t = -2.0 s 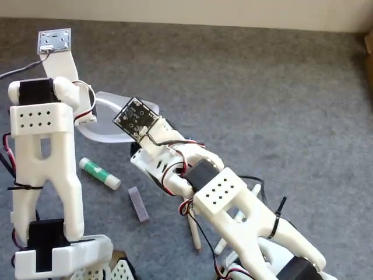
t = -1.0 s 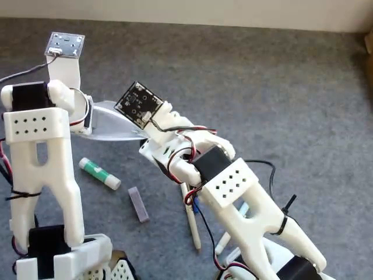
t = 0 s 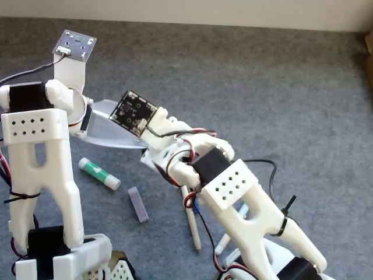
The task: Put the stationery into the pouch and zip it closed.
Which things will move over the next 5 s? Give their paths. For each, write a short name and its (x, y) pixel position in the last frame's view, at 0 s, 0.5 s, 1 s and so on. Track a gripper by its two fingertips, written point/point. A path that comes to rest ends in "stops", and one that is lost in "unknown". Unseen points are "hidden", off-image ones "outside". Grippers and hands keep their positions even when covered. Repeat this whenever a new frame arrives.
translucent zipper pouch: (114, 124) (114, 124) (114, 124) (112, 124) (110, 125) (106, 127) (103, 128) stops
left gripper: (70, 124)/(75, 127) (68, 124)/(74, 126) (68, 124)/(73, 125) (67, 124)/(72, 126) (64, 127)/(69, 127) (61, 131)/(66, 131) (59, 135)/(64, 134) stops
right gripper: (146, 146)/(150, 141) (149, 145)/(153, 140) (149, 145)/(153, 139) (148, 144)/(152, 139) (177, 135)/(188, 127) (184, 138)/(199, 129) (182, 145)/(199, 136) (181, 150)/(197, 142) (183, 151)/(197, 145) (184, 149)/(194, 145) (183, 143)/(192, 140)

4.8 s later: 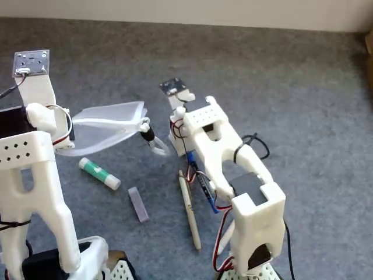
translucent zipper pouch: (103, 128) (103, 128) (102, 127) (101, 124) (99, 122) (96, 118) (112, 121) (120, 126) (122, 128) stops
blue and black marker: (200, 178) (194, 166) (190, 159) (172, 162) (171, 149) (165, 132) (159, 111) (142, 107) (132, 110) (121, 100) (116, 97)
left gripper: (59, 136)/(64, 136) (59, 136)/(64, 136) (59, 136)/(64, 135) (59, 131)/(65, 129) (56, 126)/(61, 124) (51, 124)/(56, 123) (65, 125)/(71, 124) (72, 128)/(77, 128) (73, 129)/(78, 128) stops
right gripper: (184, 148)/(192, 145) (182, 133)/(191, 129) (181, 118)/(192, 116) (156, 117)/(170, 111) (160, 104)/(175, 98) (159, 88)/(175, 82) (156, 67)/(174, 60) (131, 69)/(148, 65) (122, 76)/(137, 70) (110, 69)/(126, 62) (103, 72)/(117, 65)

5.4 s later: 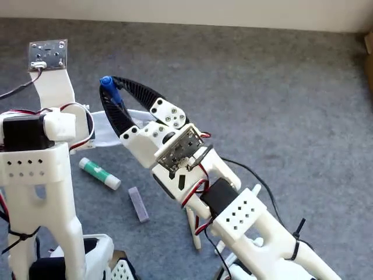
translucent zipper pouch: (124, 128) (124, 128) (123, 128) (122, 131) (120, 132) (115, 132) (115, 132) (115, 134) (115, 137) stops
blue and black marker: (118, 103) (131, 121) (133, 124) (130, 133) (127, 135) (123, 135) (122, 135) (122, 136) (122, 139) stops
left gripper: (75, 131)/(80, 131) (75, 132)/(80, 132) (73, 132)/(78, 132) (74, 134)/(79, 133) (72, 134)/(77, 134) (68, 135)/(73, 134) (68, 135)/(73, 134) (68, 136)/(73, 135) (68, 139)/(73, 138) stops
right gripper: (101, 86)/(113, 79) (119, 114)/(128, 107) (124, 121)/(133, 113) (127, 129)/(140, 114) (157, 119)/(173, 107) (195, 126)/(212, 118) (221, 151)/(239, 150) (237, 174)/(255, 177) (245, 185)/(262, 190) (247, 187)/(261, 193) (249, 189)/(259, 193)

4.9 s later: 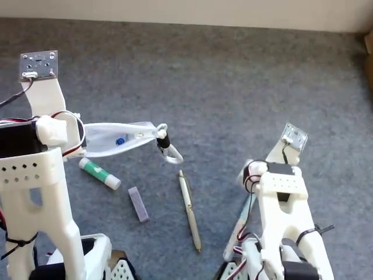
white and light blue pen: (241, 222) (236, 219) (235, 209) (228, 187) (212, 158) (177, 132) (152, 119) (130, 108) (120, 123) (110, 135) (110, 139)
right gripper: (249, 188)/(259, 192) (248, 189)/(256, 193) (249, 177)/(257, 181) (242, 155)/(252, 159) (222, 118)/(234, 121) (181, 99)/(195, 97) (155, 92)/(170, 88) (134, 86)/(149, 83) (122, 109)/(136, 105) (112, 131)/(127, 122) (112, 142)/(129, 125)

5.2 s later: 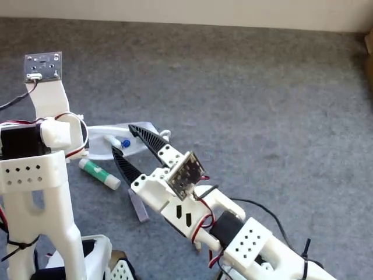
translucent zipper pouch: (118, 141) (112, 138) (97, 134) stops
blue and black marker: (125, 143) (121, 138) (101, 135) stops
white and light blue pen: (110, 140) (107, 138) (89, 135) stops
beige pen with gold clip: (190, 211) (190, 211) (190, 211) (190, 211) (190, 211) (190, 211) (190, 210) (190, 207) (178, 196) (159, 180) (132, 162)
left gripper: (71, 142)/(76, 141) (65, 141)/(71, 139) (54, 142)/(59, 141) (54, 142)/(59, 141) (54, 143)/(59, 141) stops
right gripper: (112, 146)/(129, 125) (136, 163)/(153, 143) (164, 177)/(182, 162) (171, 187)/(189, 173) (176, 192)/(192, 180) (178, 192)/(190, 184) (180, 190)/(188, 184) (179, 185)/(187, 180) (167, 174)/(175, 169) (146, 159)/(156, 152) (118, 146)/(130, 137)

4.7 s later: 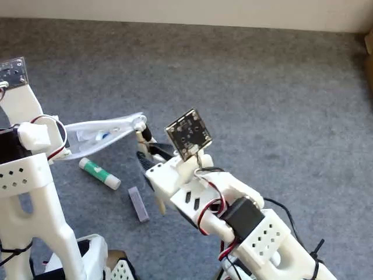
blue and black marker: (101, 137) (101, 138) (100, 139) (99, 138) (98, 138) (98, 138) (95, 137) (94, 138) stops
beige pen with gold clip: (151, 173) (119, 155) (87, 136) (73, 117) (83, 119) (88, 119) (97, 136) (98, 141) stops
right gripper: (138, 153)/(148, 145) (105, 141)/(117, 131) (72, 129)/(86, 117) (60, 111)/(74, 99) (66, 116)/(76, 103) (70, 115)/(81, 98) (66, 127)/(78, 105) (72, 139)/(83, 117) (86, 138)/(99, 117) (101, 133)/(116, 115) (114, 129)/(130, 114)

